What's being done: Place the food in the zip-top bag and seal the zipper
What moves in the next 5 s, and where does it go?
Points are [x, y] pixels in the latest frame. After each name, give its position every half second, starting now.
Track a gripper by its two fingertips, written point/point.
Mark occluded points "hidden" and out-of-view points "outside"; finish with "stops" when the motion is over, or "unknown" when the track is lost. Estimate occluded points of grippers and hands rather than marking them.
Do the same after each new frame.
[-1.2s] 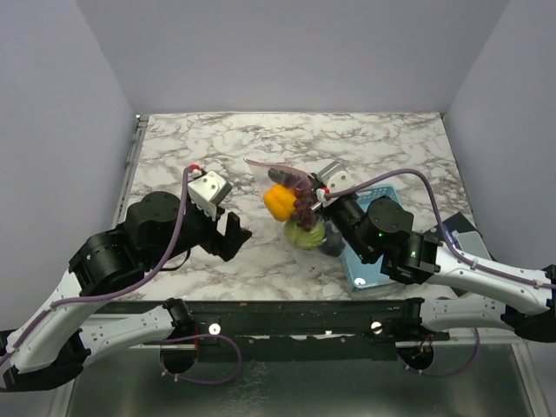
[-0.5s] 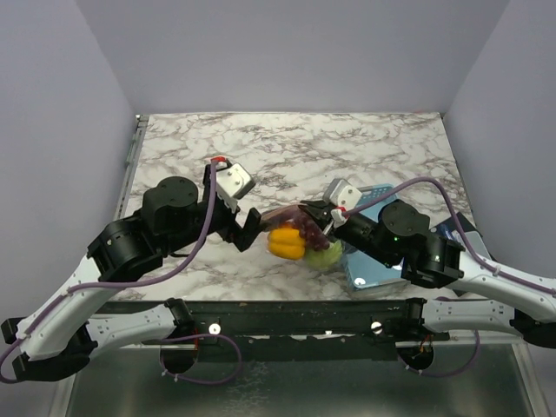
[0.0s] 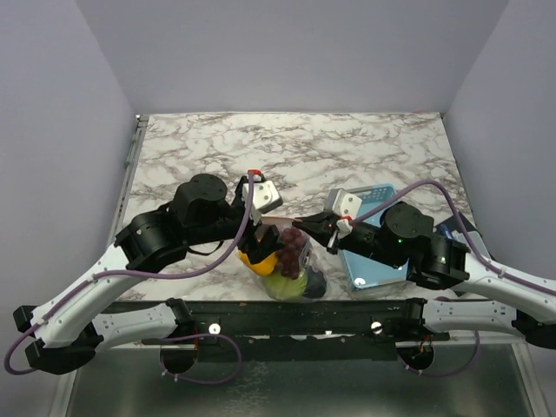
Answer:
clear zip-top bag of food: [286, 261] [298, 259] [291, 261] [280, 241] [265, 208] [250, 174] [258, 173] [262, 186] [272, 201] [275, 221] [275, 221]
robot's left gripper: [270, 211]/[285, 244] [284, 235]/[289, 250] [288, 244]/[288, 244] [277, 221]/[277, 221] [261, 180]/[261, 180] [239, 149]/[239, 149] [269, 170]/[269, 170] [292, 208]/[292, 208] [287, 221]/[310, 237] [286, 224]/[313, 242] [269, 216]/[299, 231]
robot's right gripper: [294, 218]/[294, 218] [296, 225]/[296, 225] [297, 226]/[297, 226] [312, 208]/[323, 193] [330, 208]/[345, 194] [344, 212]/[361, 198] [352, 215]/[372, 200] [352, 214]/[376, 201] [352, 217]/[380, 206] [353, 220]/[384, 212] [336, 227]/[368, 216]

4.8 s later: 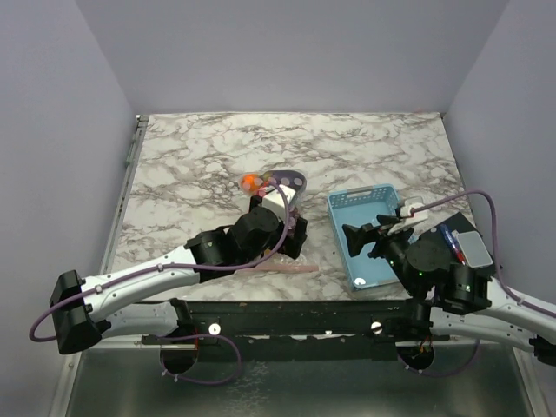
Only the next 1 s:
robot's left gripper: [276, 220]/[305, 236] [255, 209]/[286, 220] [213, 189]/[246, 189]
robot's right gripper: [344, 223]/[376, 214] [337, 213]/[369, 206] [361, 197]/[390, 198]

